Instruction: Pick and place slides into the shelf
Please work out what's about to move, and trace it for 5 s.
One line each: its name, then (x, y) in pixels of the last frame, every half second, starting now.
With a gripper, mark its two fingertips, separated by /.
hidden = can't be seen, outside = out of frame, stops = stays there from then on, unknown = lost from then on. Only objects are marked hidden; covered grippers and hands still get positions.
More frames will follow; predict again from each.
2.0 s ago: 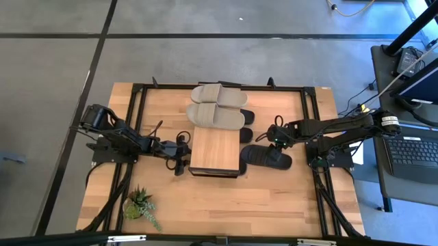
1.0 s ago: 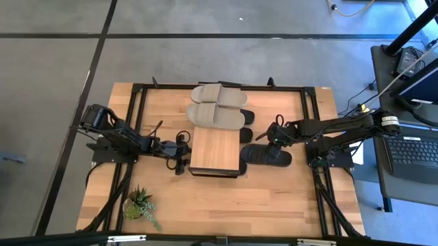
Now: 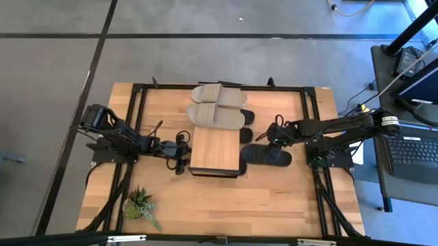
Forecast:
black slide sandal: (266, 156) (266, 155) (266, 154) (266, 154) (266, 154) (266, 154) (266, 154) (266, 154) (260, 154) (255, 153) (254, 152)
robot's right gripper: (269, 145)/(275, 138) (269, 145)/(274, 138) (268, 146)/(274, 139) (268, 144)/(274, 138) (269, 144)/(274, 137) (262, 141)/(267, 134) (270, 139)/(276, 132) (273, 154)/(277, 146) (260, 159)/(263, 151) (251, 157)/(253, 149) (252, 156)/(254, 147)

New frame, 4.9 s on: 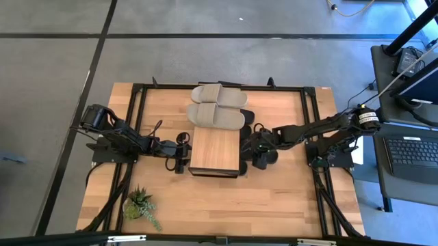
black slide sandal: (254, 152) (254, 152) (253, 152) (252, 152) (248, 149) (246, 148) stops
robot's left gripper: (198, 151)/(197, 159) (198, 151)/(197, 159) (198, 151)/(197, 159) (198, 151)/(197, 159) (198, 152)/(197, 161) (194, 140)/(196, 147) (192, 131)/(195, 138) (190, 122)/(194, 128) (194, 119)/(197, 125) stops
robot's right gripper: (251, 156)/(253, 148) (258, 154)/(260, 146) (286, 162)/(291, 154) (278, 162)/(282, 154) (272, 155)/(275, 147) (272, 153)/(276, 145) (273, 153)/(276, 145) (272, 153)/(275, 145) (270, 153)/(273, 145) stops

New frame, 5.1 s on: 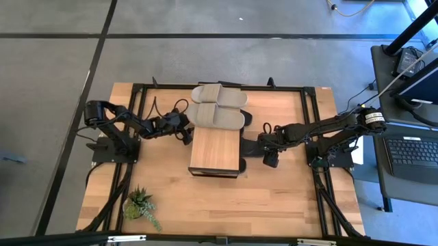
black slide sandal: (243, 148) (243, 148) (242, 147) (242, 147) (241, 147) (241, 147) (241, 147) (238, 147) (232, 147) (226, 145) (224, 145)
robot's right gripper: (267, 153)/(270, 145) (267, 153)/(270, 145) (267, 153)/(270, 145) (267, 153)/(270, 145) (262, 153)/(265, 144) (269, 153)/(272, 144) (268, 153)/(271, 144) (265, 154)/(268, 145) (256, 152)/(258, 143) (250, 149)/(252, 140) (249, 150)/(251, 141)

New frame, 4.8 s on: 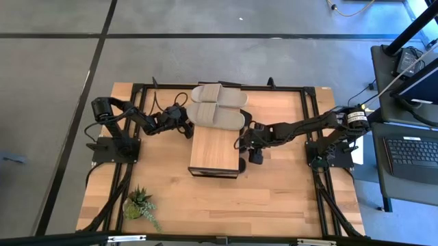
robot's left gripper: (194, 115)/(198, 121) (194, 115)/(198, 121) (195, 116)/(198, 122) (194, 117)/(197, 123) (198, 122)/(199, 129) (197, 122)/(199, 130) (192, 118)/(195, 124) (180, 111)/(183, 117) (176, 107)/(181, 113) (177, 105)/(182, 111) (183, 107)/(187, 113)
robot's right gripper: (248, 150)/(250, 141) (248, 149)/(249, 140) (252, 149)/(254, 140) (255, 140)/(257, 131) (249, 126)/(252, 117) (257, 128)/(260, 119) (264, 127)/(268, 118) stops

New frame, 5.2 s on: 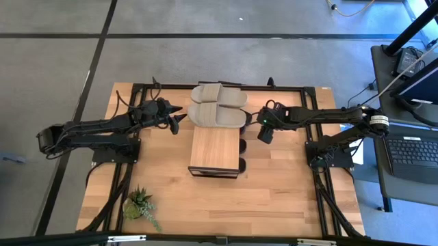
robot's left gripper: (183, 108)/(187, 114) (177, 115)/(181, 120) stops
robot's right gripper: (263, 127)/(267, 119) (252, 123)/(257, 116) (244, 125)/(248, 118) (238, 128)/(241, 120) (234, 130)/(238, 122) (237, 131)/(241, 124) (243, 125)/(247, 118) (254, 117)/(260, 110) (255, 120)/(261, 114) (254, 121)/(260, 115) (251, 117)/(257, 111)

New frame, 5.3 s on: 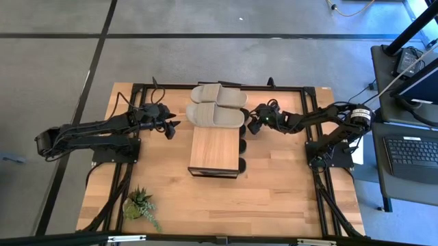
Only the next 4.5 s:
robot's left gripper: (176, 116)/(180, 122) (185, 123)/(186, 130) (185, 125)/(183, 132) (172, 121)/(171, 129) (168, 118)/(167, 127) (161, 98)/(165, 104) (153, 96)/(159, 99) stops
robot's right gripper: (251, 116)/(257, 110) (253, 114)/(259, 108) (261, 115)/(267, 107) (269, 117)/(275, 110) (273, 119)/(278, 112) (277, 120)/(281, 113) (280, 123)/(283, 116) (278, 120)/(282, 112) (276, 121)/(280, 113) (276, 122)/(279, 115)

